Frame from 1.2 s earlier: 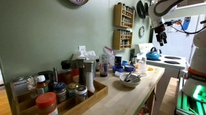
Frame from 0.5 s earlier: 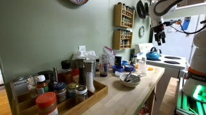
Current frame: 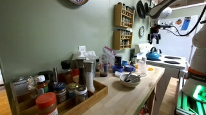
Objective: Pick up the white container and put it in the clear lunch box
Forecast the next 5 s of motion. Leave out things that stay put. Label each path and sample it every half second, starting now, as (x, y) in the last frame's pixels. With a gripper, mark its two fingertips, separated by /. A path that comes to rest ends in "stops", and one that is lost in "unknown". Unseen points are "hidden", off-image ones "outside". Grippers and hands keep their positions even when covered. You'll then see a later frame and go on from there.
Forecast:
white container: (144, 62) (144, 62) (144, 62) (144, 62) (144, 62) (145, 61) (148, 56) (151, 52) (146, 55) (145, 57) (143, 60)
gripper: (158, 44)/(151, 44) (155, 45)/(149, 46) (152, 50)/(146, 50) (150, 54)/(144, 54) (148, 57)/(142, 57) (147, 59)/(143, 59) (148, 56)/(145, 56) (155, 49)/(152, 48) (145, 53)/(144, 52) (144, 56)/(143, 55) (146, 57)/(145, 57)

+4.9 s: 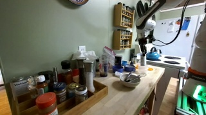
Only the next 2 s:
white container: (143, 60) (144, 62) (144, 65) (143, 67) (143, 67)
gripper: (146, 57)/(145, 56) (146, 59)/(145, 59) (147, 61)/(145, 61) (145, 60)/(143, 60) (145, 53)/(144, 51)

